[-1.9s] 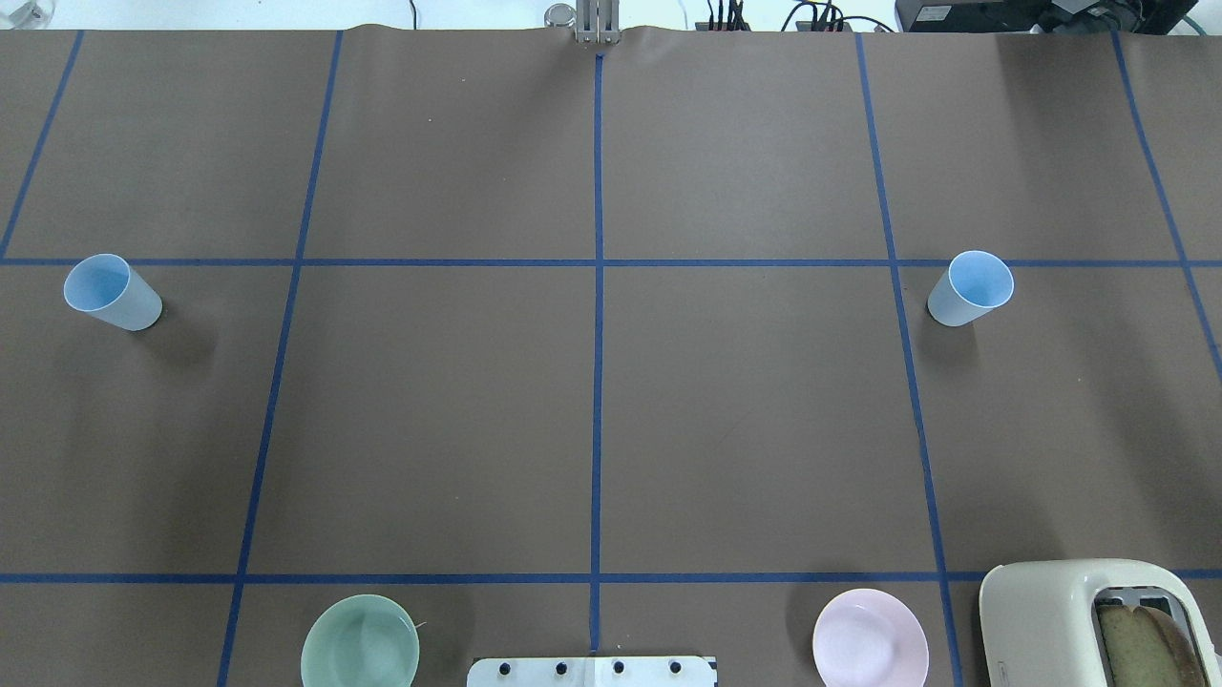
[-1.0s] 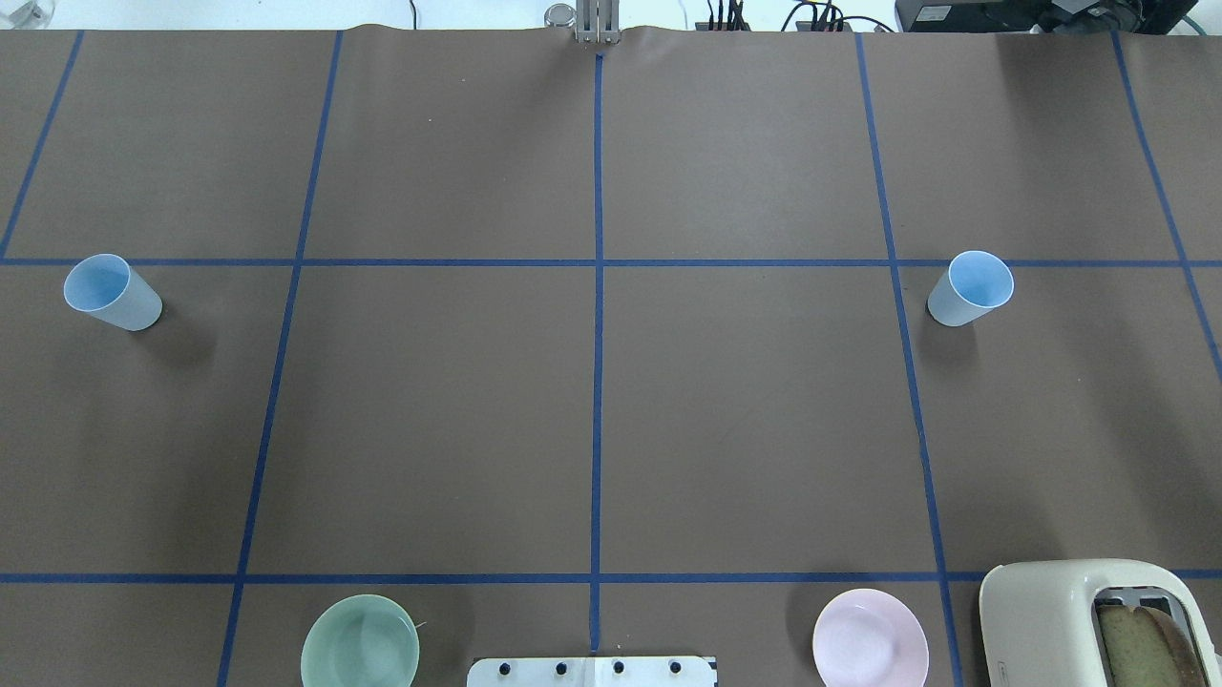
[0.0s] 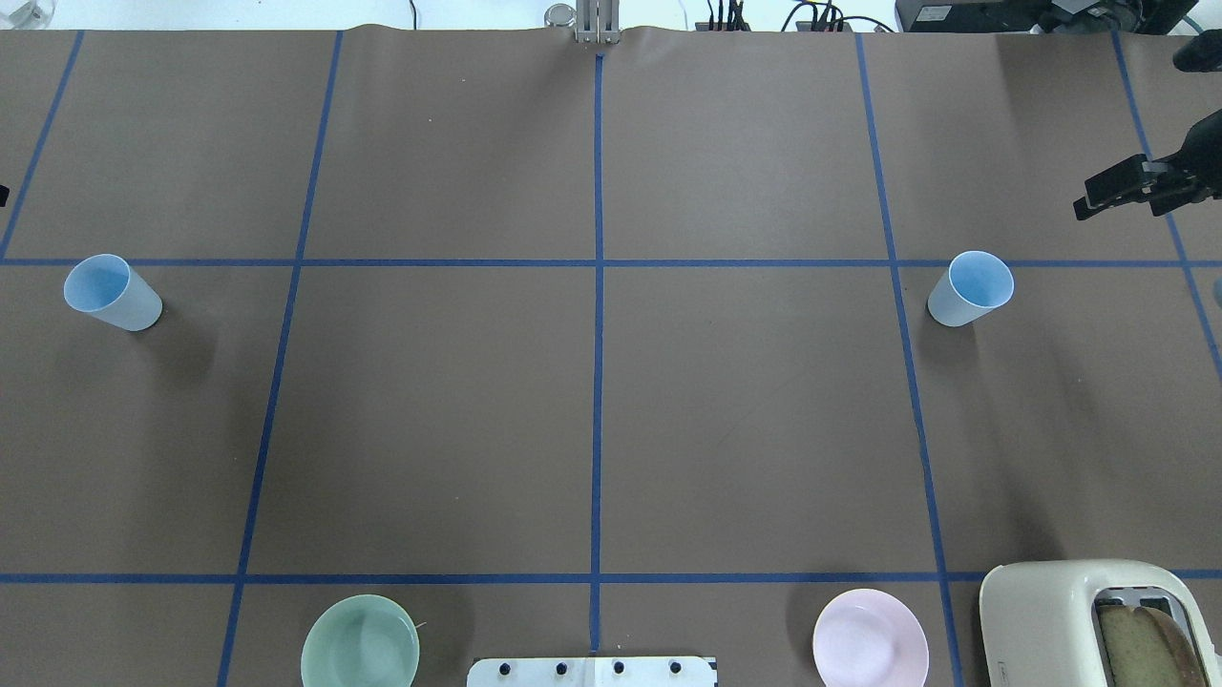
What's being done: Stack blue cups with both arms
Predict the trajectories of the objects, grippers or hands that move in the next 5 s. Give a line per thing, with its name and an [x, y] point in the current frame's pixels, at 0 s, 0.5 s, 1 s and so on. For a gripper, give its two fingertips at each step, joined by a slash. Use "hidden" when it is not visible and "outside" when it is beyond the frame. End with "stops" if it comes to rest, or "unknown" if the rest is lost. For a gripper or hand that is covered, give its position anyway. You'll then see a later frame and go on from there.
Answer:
light blue cup: [113, 292] [113, 292] [113, 292] [113, 292] [113, 292] [113, 292] [113, 292] [113, 292] [113, 292] [113, 292] [134, 276]
robot's left gripper: outside/[1, 197] outside/[49, 220] [12, 229]/[78, 240] [40, 243]/[103, 251] [36, 252]/[99, 260] [31, 257]/[94, 265] [31, 266]/[93, 275] [41, 270]/[97, 279] [46, 272]/[97, 280] [58, 276]/[97, 282] [77, 280]/[89, 281]
robot's right gripper: [1081, 211]/[1152, 207] [1074, 239]/[1143, 234] [1074, 238]/[1143, 233] [1073, 237]/[1143, 232] [1072, 236]/[1141, 231] stops

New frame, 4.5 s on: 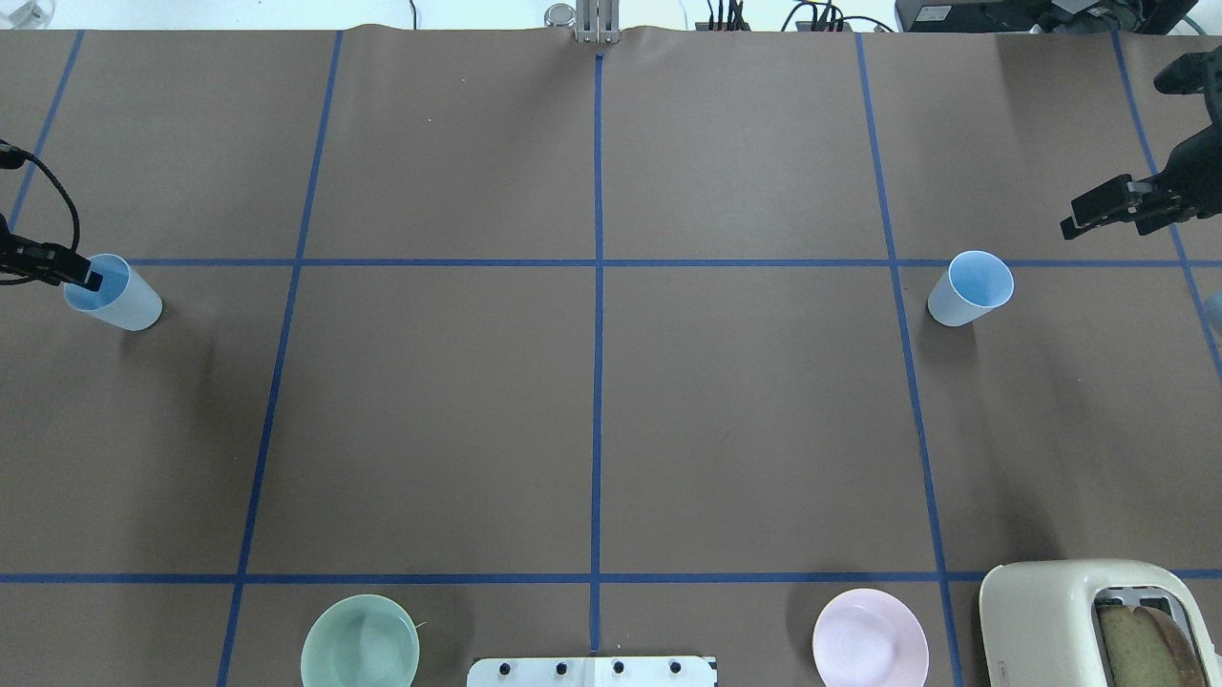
light blue cup: [113, 292] [135, 275] [158, 258] [250, 251] [404, 252] [491, 270] [526, 277] [529, 278] [529, 279] [534, 287] [552, 316]
light blue cup: [970, 288] [970, 288] [970, 288] [970, 288] [970, 288] [970, 288] [970, 288] [970, 288] [971, 285] [955, 270] [909, 239]
robot's left gripper: [58, 276]/[97, 282] [79, 280]/[88, 281] [103, 267]/[105, 268] [214, 221]/[216, 221] [374, 244]/[376, 244] [467, 274]/[469, 274] [493, 277]/[495, 276] [496, 279]/[497, 279] [495, 279]/[497, 279] [496, 280]/[497, 279] [520, 316]/[522, 316]
robot's right gripper: [1067, 232]/[1136, 227] [1065, 230]/[1134, 226] [1063, 232]/[1133, 226] [1040, 259]/[1109, 251] [1002, 265]/[1069, 256] [990, 267]/[1057, 258] [992, 274]/[1057, 266] [981, 277]/[1044, 270] [995, 278]/[1013, 276] [994, 271]/[997, 270] [940, 234]/[942, 234]

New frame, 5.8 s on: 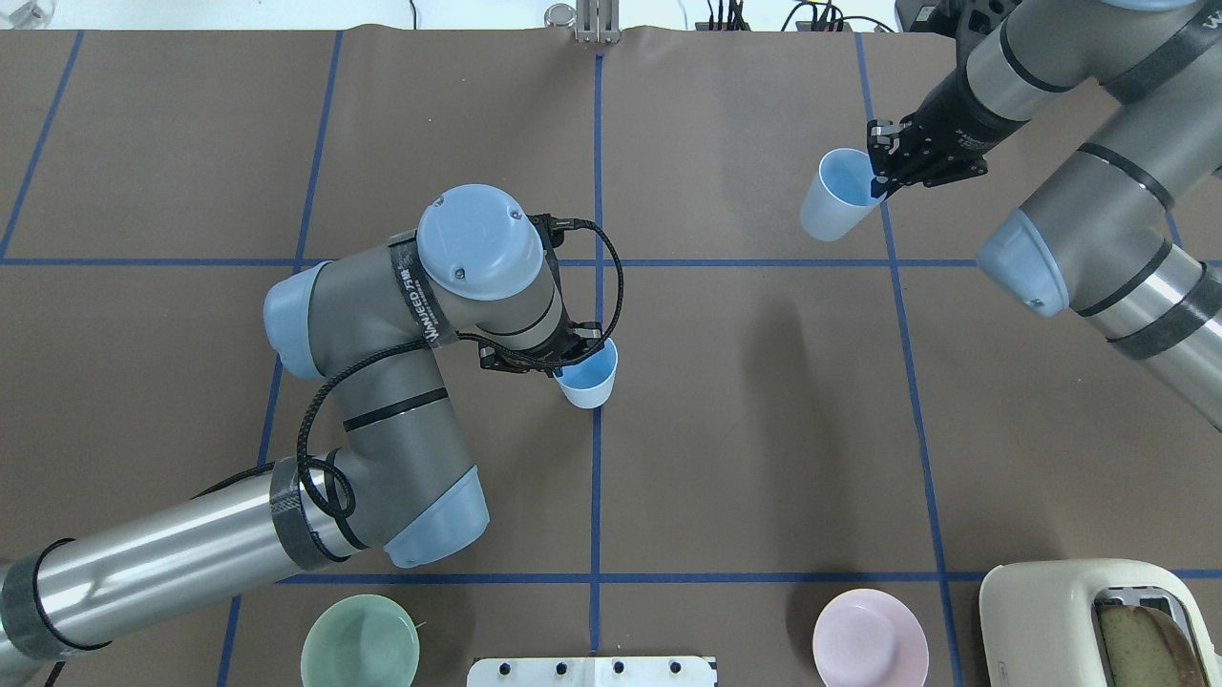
light blue cup: [842, 195] [828, 196] [825, 197] [825, 197] [822, 195] [778, 211] [722, 237] [650, 303] [604, 364] stops
robot's left gripper: [553, 367]/[555, 366] [558, 371]/[560, 371] [563, 373]/[565, 372] [565, 371]/[570, 370] [537, 371]/[599, 363] [470, 339]/[551, 331] [277, 222]/[359, 225] [74, 159]/[155, 173] [25, 169]/[104, 186] [19, 175]/[98, 192] [16, 179]/[95, 195]
robot's right gripper: [875, 192]/[878, 193] [860, 193]/[862, 194] [857, 194]/[860, 194] [857, 195]/[860, 195] [855, 193]/[858, 194] [839, 193]/[842, 193] [758, 237]/[761, 237] [677, 306]/[680, 307] [636, 375]/[639, 376] [630, 385]/[633, 386] [635, 375]/[638, 375]

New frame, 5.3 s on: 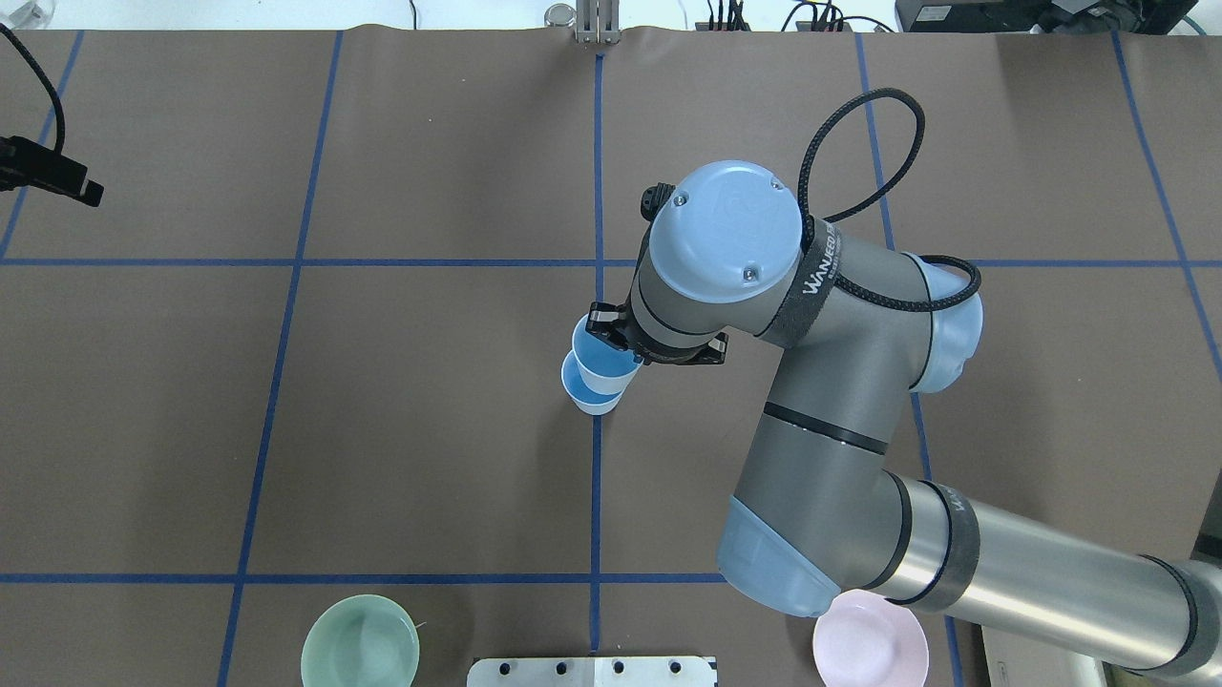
robot's left gripper: [16, 179]/[94, 195] [12, 184]/[90, 200] [12, 187]/[89, 203] [12, 187]/[89, 204] [12, 187]/[89, 204] [12, 188]/[90, 204] [13, 188]/[90, 205] [14, 188]/[91, 204] [15, 189]/[92, 205] [3, 186]/[80, 204] outside/[10, 199]
robot's right gripper: [642, 356]/[645, 357] [639, 348]/[642, 349] [631, 346]/[634, 347] [628, 346]/[631, 346] [628, 346]/[631, 347] [625, 346]/[628, 347] [623, 345]/[628, 346] [619, 344]/[637, 348] [608, 333]/[653, 343] [717, 236]/[794, 244] [959, 171]/[1034, 169]

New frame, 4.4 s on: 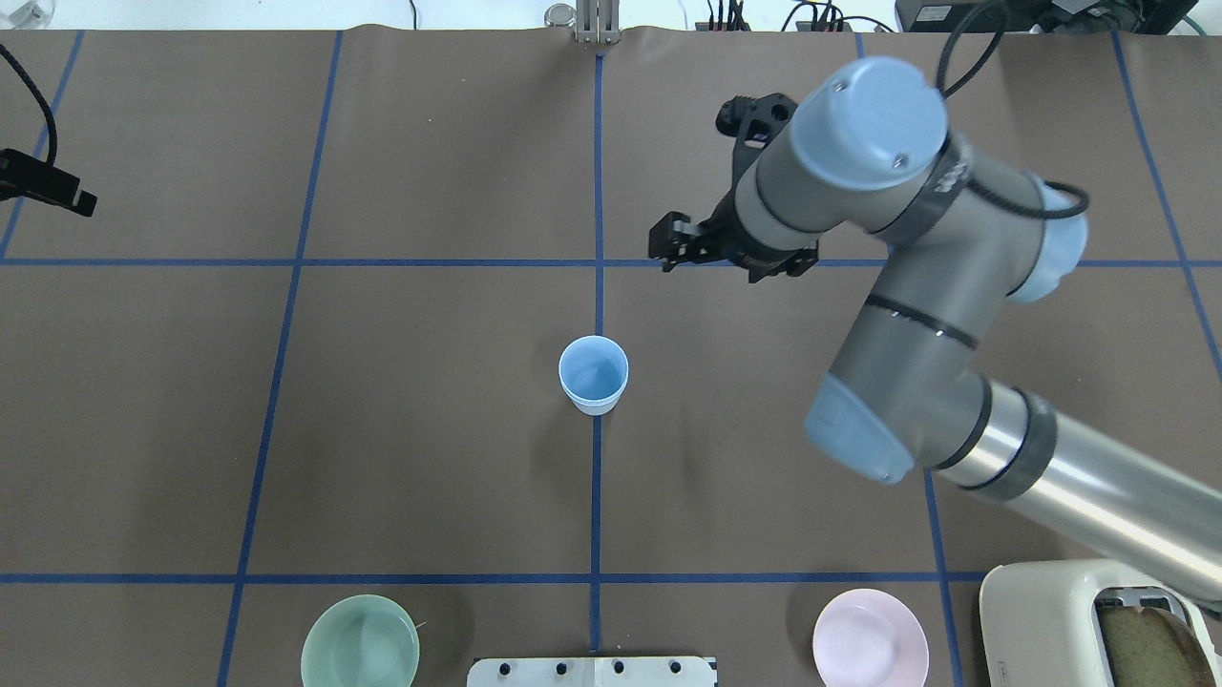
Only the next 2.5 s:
robot's left gripper: [10, 188]/[86, 205] outside/[27, 201] outside outside outside outside
robot's right gripper: [672, 263]/[749, 273] [898, 177]/[973, 179] [1131, 155]/[1208, 146] [1200, 147]/outside [1211, 148]/outside outside

